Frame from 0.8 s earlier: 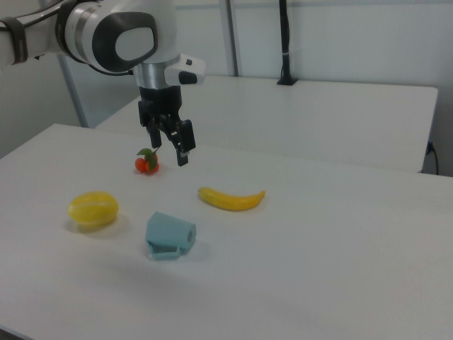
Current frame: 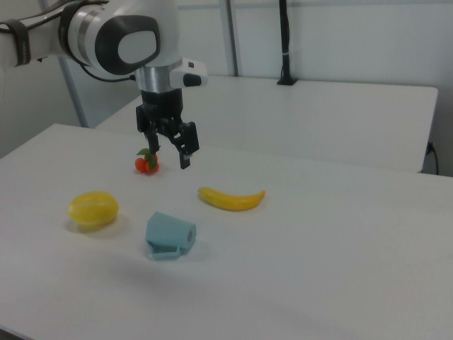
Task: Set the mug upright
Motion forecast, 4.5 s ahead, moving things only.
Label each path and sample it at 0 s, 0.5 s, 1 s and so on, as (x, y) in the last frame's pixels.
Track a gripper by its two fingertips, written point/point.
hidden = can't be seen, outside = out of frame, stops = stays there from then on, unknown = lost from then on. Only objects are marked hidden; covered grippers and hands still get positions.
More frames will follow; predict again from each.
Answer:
light blue mug: (170, 235) (170, 235) (170, 235) (170, 235) (170, 234) (171, 226) (172, 218) (172, 214) stops
robot gripper: (154, 152)/(184, 168) (146, 179)/(177, 183) (146, 197)/(173, 197) (148, 213)/(169, 211) (151, 224)/(167, 221) (161, 216)/(173, 216) (170, 209)/(178, 211) (175, 202)/(184, 206) (176, 194)/(190, 200) (177, 187)/(196, 195)

